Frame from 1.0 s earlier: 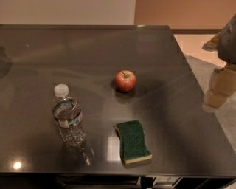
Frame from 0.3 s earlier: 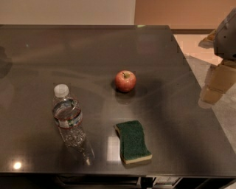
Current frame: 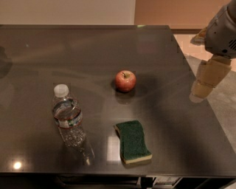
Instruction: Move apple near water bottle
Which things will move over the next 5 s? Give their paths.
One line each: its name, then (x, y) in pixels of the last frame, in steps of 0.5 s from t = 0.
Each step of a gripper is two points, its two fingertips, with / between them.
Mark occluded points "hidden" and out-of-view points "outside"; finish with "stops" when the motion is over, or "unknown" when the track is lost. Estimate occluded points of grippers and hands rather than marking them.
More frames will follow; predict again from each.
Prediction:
red apple: (125, 81) (125, 81) (125, 81) (125, 81) (125, 81) (125, 81) (125, 81) (124, 80) (121, 80) (112, 89) (102, 98)
robot gripper: (195, 99)/(192, 42) (178, 91)/(176, 39) (159, 89)/(159, 42) (144, 91)/(145, 49) (134, 93)/(136, 54) (129, 95)/(131, 59) (125, 94)/(128, 64) (122, 90)/(121, 73) (120, 90)/(118, 74) (113, 100)/(106, 80) (106, 109)/(96, 88)

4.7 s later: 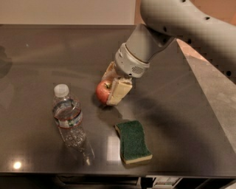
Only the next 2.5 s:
red apple: (108, 92) (99, 100) (95, 105) (93, 108) stops
robot gripper: (110, 104)/(102, 83) (104, 112)/(93, 90) (100, 116)/(88, 95) (99, 119)/(85, 97) stops

